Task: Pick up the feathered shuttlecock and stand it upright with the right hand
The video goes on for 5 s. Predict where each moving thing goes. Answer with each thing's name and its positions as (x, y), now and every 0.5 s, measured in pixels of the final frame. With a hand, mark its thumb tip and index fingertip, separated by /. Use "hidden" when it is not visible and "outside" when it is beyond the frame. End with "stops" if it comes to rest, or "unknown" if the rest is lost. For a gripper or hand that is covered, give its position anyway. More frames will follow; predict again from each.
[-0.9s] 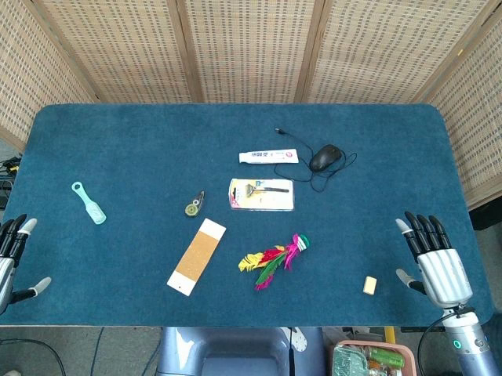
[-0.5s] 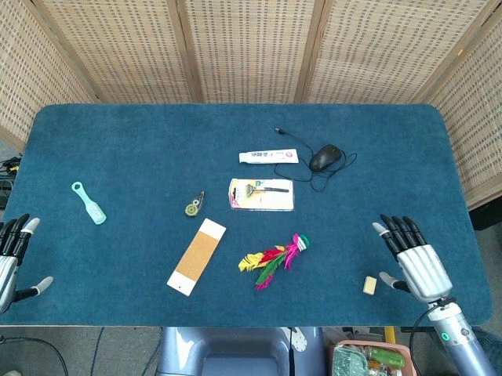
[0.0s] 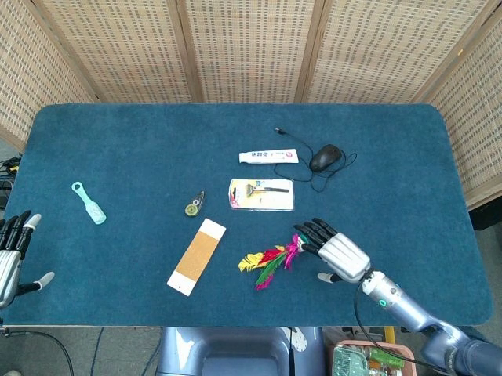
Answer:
colorful feathered shuttlecock: (275, 258) (275, 258) (275, 258) (275, 258) (275, 258) (275, 258) (277, 254) (280, 252) (279, 244) (297, 225) (317, 216)
right robot hand: (319, 275)/(299, 240) (290, 280)/(271, 258) (276, 271)/(262, 257) (271, 267)/(258, 255) (278, 273)/(265, 264) (276, 270)/(264, 262) (277, 264)/(265, 254) (281, 262)/(269, 251) (281, 253)/(272, 238) (299, 227)/(297, 215) (319, 219)/(319, 207)

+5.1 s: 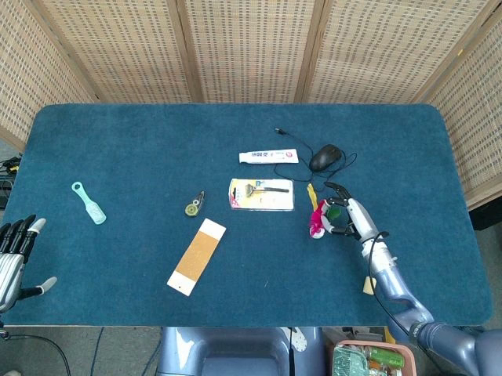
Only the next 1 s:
colorful feathered shuttlecock: (321, 215) (323, 194) (323, 185)
right robot hand: (323, 219)/(323, 207) (328, 232)/(332, 195) (337, 240)/(344, 189)

